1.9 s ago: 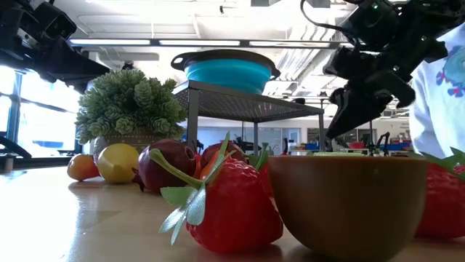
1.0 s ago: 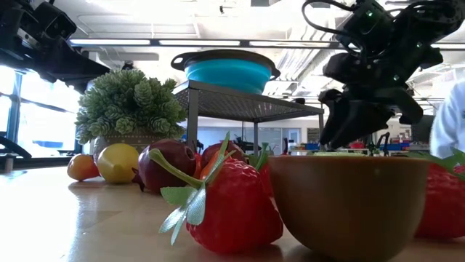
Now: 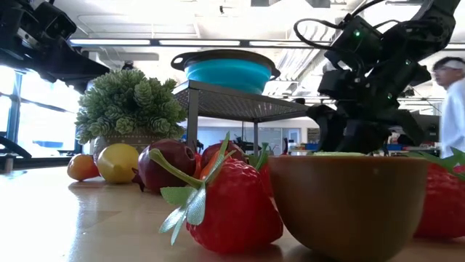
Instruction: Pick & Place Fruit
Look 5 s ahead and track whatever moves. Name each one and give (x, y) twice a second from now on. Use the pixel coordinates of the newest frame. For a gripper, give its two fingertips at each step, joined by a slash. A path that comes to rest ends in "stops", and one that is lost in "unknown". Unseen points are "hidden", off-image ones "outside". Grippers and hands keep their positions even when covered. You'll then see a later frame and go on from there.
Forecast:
red strawberry: hidden hidden hidden hidden hidden (301, 108) (288, 41) (281, 36) (261, 33) (237, 32) hidden
robot's right gripper: (325, 168)/(314, 164) (324, 168)/(313, 164) (321, 168)/(314, 164) (319, 166)/(316, 165) (318, 165)/(317, 165) (310, 108)/(310, 108) (298, 49)/(298, 49) (293, 45)/(293, 45) (276, 25)/(276, 25) (248, 37)/(248, 37) (234, 37)/(235, 37)

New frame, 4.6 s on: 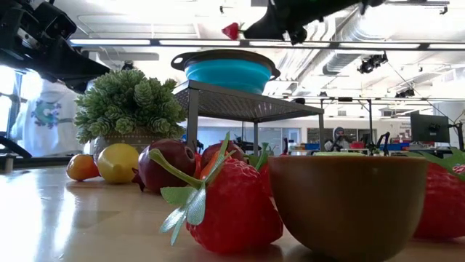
robot's left gripper: (108, 73)/(108, 73) (108, 73)/(108, 73) (109, 73)/(108, 73) (109, 73)/(108, 73) (109, 73)/(109, 73) (109, 72)/(109, 72) (111, 71)/(111, 71) (126, 75)/(126, 75) (130, 72)/(130, 72) (130, 72)/(130, 72) (129, 76)/(129, 76)
robot's right gripper: (244, 35)/(244, 35) (233, 39)/(233, 39) (228, 59)/(228, 59) (228, 60)/(228, 60) (227, 60)/(227, 60) (231, 64)/(231, 64) (231, 64)/(231, 64) (231, 64)/(231, 64) (230, 64)/(230, 64) (228, 62)/(230, 63) (235, 51)/(236, 51)

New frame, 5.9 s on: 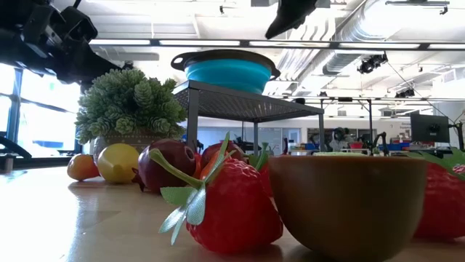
robot's left gripper: (130, 75)/(130, 75) (130, 73)/(130, 73) (131, 68)/(131, 68) (131, 67)/(131, 67) (131, 68)/(131, 68) (131, 68)/(131, 68) (138, 28)/(138, 28) (155, 13)/(155, 13) (92, 28)/(92, 28) (22, 39)/(22, 39) outside
robot's right gripper: (267, 38)/(267, 38) (291, 37)/(291, 37) (294, 64)/(294, 64) (299, 71)/(299, 71) (314, 65)/(314, 65) (324, 78)/(324, 78) (324, 78)/(324, 78) (323, 83)/(323, 83) stops

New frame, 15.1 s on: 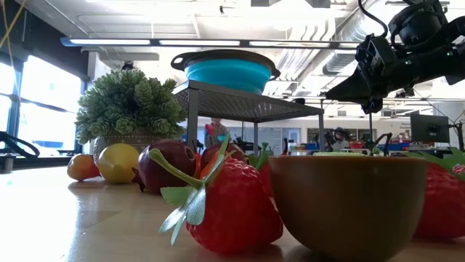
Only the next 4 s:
brown kiwi half: hidden hidden hidden (77, 29) (169, 9) (193, 17) (216, 28) hidden hidden
robot's left gripper: outside outside outside (99, 39)/(99, 12) (169, 21)/(173, 3) (190, 23)/(198, 13) (215, 40)/(225, 32) (221, 80)/(233, 74) (222, 83)/(234, 77)

